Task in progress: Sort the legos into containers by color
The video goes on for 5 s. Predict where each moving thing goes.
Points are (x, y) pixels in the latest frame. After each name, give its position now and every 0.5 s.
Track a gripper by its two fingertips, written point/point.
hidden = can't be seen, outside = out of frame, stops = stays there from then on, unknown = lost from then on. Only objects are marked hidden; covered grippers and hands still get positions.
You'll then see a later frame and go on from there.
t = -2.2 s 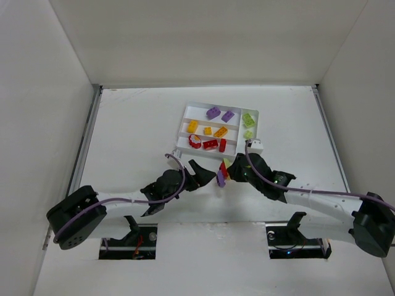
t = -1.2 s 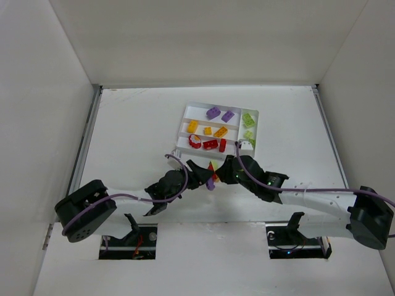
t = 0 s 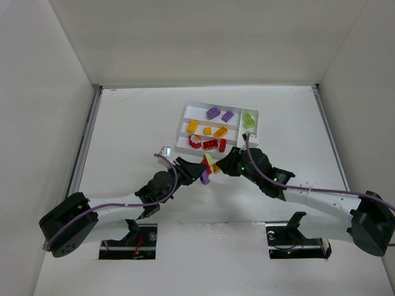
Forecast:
orange lego piece: (215, 168) (216, 154) (204, 133) (199, 126) (201, 130) stops
lime green lego piece: (209, 158) (200, 155) (183, 146) (185, 147) (188, 148) (192, 148) (197, 149) (197, 149) (197, 149) (216, 138) (236, 137)
purple lego piece: (204, 177) (197, 174) (183, 165) (184, 166) (186, 167) (189, 168) (191, 169) stops
red scalloped lego piece: (206, 166) (198, 163) (183, 154) (184, 155) (187, 156) (191, 157) (194, 158) stops
robot's left gripper: (202, 166)/(206, 164) (190, 159)/(194, 157) (178, 155)/(181, 152) (179, 156)/(183, 153) (181, 157)/(185, 155) (188, 158)/(190, 156) (191, 157)/(192, 155) (192, 158)/(193, 156) (192, 158)/(193, 156) (190, 160)/(191, 158) (193, 160)/(195, 158)
robot's right gripper: (218, 162)/(221, 162) (221, 148)/(224, 149) (206, 127)/(209, 129) (202, 120)/(205, 122) (202, 120)/(212, 126) (210, 133)/(219, 137) (203, 146)/(204, 148) (198, 150)/(198, 152) (198, 149)/(198, 151) (216, 134)/(216, 136) (238, 128)/(242, 131)

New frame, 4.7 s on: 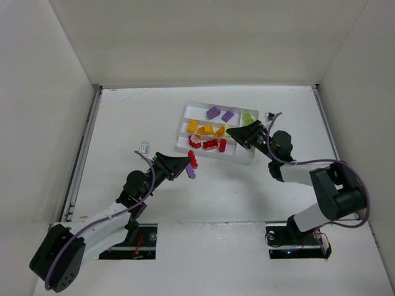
lime green lego piece: (228, 131) (243, 141) (241, 149) stops
purple lego piece: (190, 171) (195, 168) (196, 168) (197, 166) (199, 165) (199, 164) (199, 163) (200, 165) (200, 164) (199, 173) (208, 150)
red scalloped lego piece: (193, 160) (197, 158) (198, 157) (200, 155) (202, 154) (202, 153) (202, 152) (202, 153) (204, 153) (191, 140) (186, 138)
robot's left gripper: (189, 160)/(191, 158) (194, 157)/(196, 155) (194, 157)/(197, 154) (196, 156)/(198, 153) (198, 154)/(200, 151) (199, 152)/(200, 150) (198, 152)/(200, 149) (199, 154)/(201, 151) (200, 154)/(202, 151) (185, 137)/(187, 134) (181, 136)/(183, 133)
robot's right gripper: (227, 130)/(228, 132) (241, 134)/(246, 137) (243, 139)/(253, 144) (212, 150)/(222, 150) (200, 166)/(207, 164) (198, 167)/(202, 166) (198, 166)/(200, 165) (197, 169)/(199, 168) (197, 171)/(200, 170) (196, 186)/(198, 184) (210, 157)/(214, 157)

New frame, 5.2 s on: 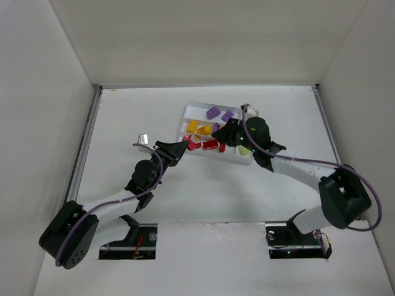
purple lego piece: (216, 128) (211, 111) (201, 107) (201, 111) (201, 115) stops
red scalloped lego piece: (189, 142) (186, 151) (177, 154) (193, 155) (212, 156) (235, 147) (233, 144) hidden (225, 147) stops
narrow red lego brick: (223, 145) (223, 145) (223, 145) (223, 145) (223, 145) hidden hidden hidden (214, 146) stops
robot's left gripper: (185, 144)/(187, 141) (189, 156)/(192, 154) (172, 155)/(175, 152) (174, 157)/(177, 154) (197, 155)/(202, 154) (233, 145)/(239, 146) (230, 139)/(236, 141) (223, 144)/(229, 147) (222, 131)/(241, 145) (167, 133)/(191, 133) (125, 167)/(144, 152)
robot's right gripper: (213, 134)/(218, 135) (219, 116)/(226, 117) (198, 110)/(205, 111) (195, 110)/(205, 111) (225, 110)/(227, 110) (255, 140)/(261, 143) (258, 136)/(264, 140) (257, 136)/(262, 139) (255, 135)/(262, 140) (260, 135)/(271, 142) (268, 135)/(279, 145)

